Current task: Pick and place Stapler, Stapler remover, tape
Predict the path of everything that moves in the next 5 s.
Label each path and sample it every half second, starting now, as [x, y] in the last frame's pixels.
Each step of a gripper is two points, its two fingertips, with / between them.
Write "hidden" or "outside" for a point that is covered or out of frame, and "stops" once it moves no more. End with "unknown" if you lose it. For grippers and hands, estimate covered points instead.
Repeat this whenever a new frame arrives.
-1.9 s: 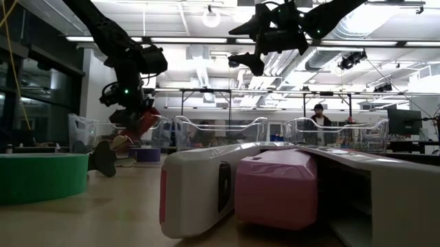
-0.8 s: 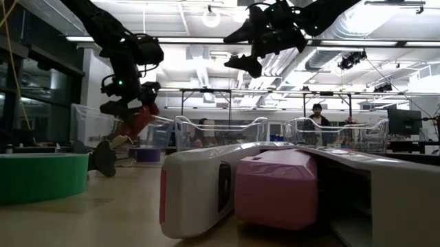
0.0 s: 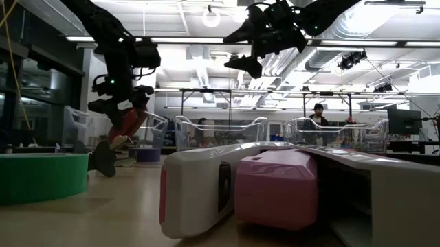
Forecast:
red stapler: [126, 128] [129, 128] [134, 128] [133, 126] [136, 129] [139, 138] [140, 143] stops
clear plastic bin: [115, 131] [118, 134] [121, 135] [125, 135] [132, 135] [135, 135] stops
clear plastic bin: [221, 136] [221, 136] [221, 136] [221, 136] [227, 136] [235, 136] stops
robot's left gripper: [121, 128]/[137, 119] [123, 127]/[138, 117] [134, 125]/[145, 114] [129, 122]/[143, 111] [128, 116]/[141, 105] [128, 114]/[140, 104] [135, 110]/[151, 101] [148, 96]/[164, 88] [163, 94]/[176, 83] [158, 98]/[168, 88] [159, 111]/[158, 107]
robot's right gripper: [224, 41]/[225, 64] [224, 42]/[225, 64] [223, 43]/[225, 65] [224, 44]/[225, 67] [224, 45]/[225, 67] [224, 45]/[226, 67] [224, 46]/[226, 68] [230, 47]/[231, 70] [232, 48]/[233, 71] stops

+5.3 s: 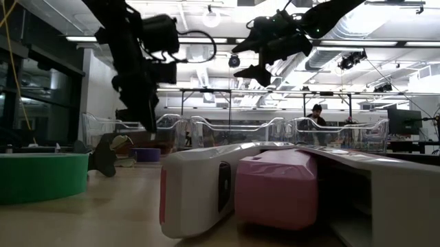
purple tape roll: [145, 155] [145, 155] [145, 155] [145, 155] [159, 139] [176, 120] [193, 100] [223, 37] hidden hidden hidden
robot's left gripper: [155, 133]/[152, 132] [146, 152]/[142, 152] [145, 154]/[141, 154] [145, 153]/[141, 154] [137, 158]/[135, 159] [145, 154]/[144, 154] [193, 106]/[193, 106] [236, 33]/[237, 31] outside stops
robot's right gripper: [233, 52]/[234, 75] [233, 53]/[235, 76] [233, 55]/[235, 77] [233, 55]/[235, 77] [233, 55]/[235, 77] [234, 57]/[237, 79] [244, 59]/[246, 81] [253, 38]/[253, 55] outside/[252, 10] outside outside

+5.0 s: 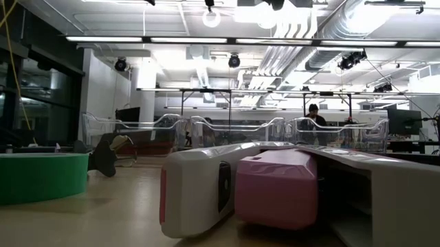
purple tape roll: hidden hidden hidden hidden hidden hidden [259, 20] [298, 79] [321, 112] [328, 125] [333, 133]
robot's left gripper: outside outside outside outside outside outside [232, 14]/[238, 4] [230, 22]/[236, 12] stops
robot's right gripper: outside outside/[236, 3] outside outside outside outside/[239, 1] [255, 30]/[255, 31] [302, 83]/[303, 83] [332, 117]/[333, 117] [332, 127]/[334, 127] [341, 135]/[343, 134]

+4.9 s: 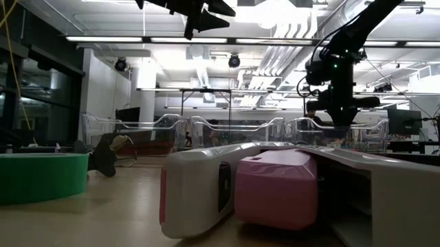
purple tape roll: [333, 132] [333, 133] [335, 133] [336, 132] [334, 134] [334, 138] [340, 142] [342, 141] [344, 145] stops
robot's left gripper: [230, 24]/[236, 14] [227, 34]/[233, 25] [226, 39]/[232, 31] [217, 45]/[222, 39] [213, 49]/[218, 45] [210, 54]/[215, 49] stops
robot's right gripper: [341, 135]/[343, 135] [340, 135]/[343, 134] [344, 134]/[347, 134] [346, 133]/[348, 134] [338, 133]/[340, 133] [341, 144]/[342, 144] [349, 142]/[351, 142] [347, 142]/[350, 143] [345, 142]/[353, 144] [338, 135]/[351, 138] [330, 125]/[344, 128]

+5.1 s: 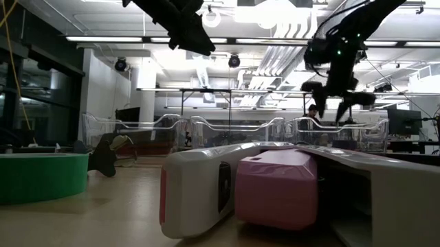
robot's left gripper: [210, 54]/[215, 49] [204, 50]/[209, 46] [196, 54]/[201, 49] [168, 74]/[177, 68] [110, 84]/[120, 80] [61, 97]/[81, 98] [3, 102]/[32, 106] outside outside outside outside
robot's right gripper: [324, 120]/[337, 124] [304, 91]/[316, 98] [294, 64]/[303, 73] [290, 48]/[295, 60] [289, 41]/[292, 54] [289, 33]/[290, 47] [290, 27]/[290, 43] stops

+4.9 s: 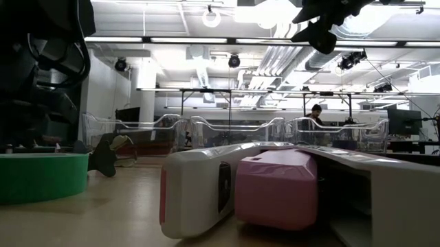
red tape roll: hidden hidden [19, 138] [112, 96] [191, 54] [214, 10] stops
robot's left gripper: outside outside [39, 142]/[46, 141] [134, 93]/[138, 90] [206, 44]/[208, 40] outside stops
robot's right gripper: [292, 25]/[291, 41] [292, 25]/[291, 41] [292, 26]/[291, 42] [289, 34]/[290, 47] [282, 37]/[284, 50] [252, 13]/[251, 28] [234, 6]/[232, 22] [223, 9]/[222, 25] [221, 7]/[221, 22] [218, 10]/[219, 25] [211, 12]/[212, 27]

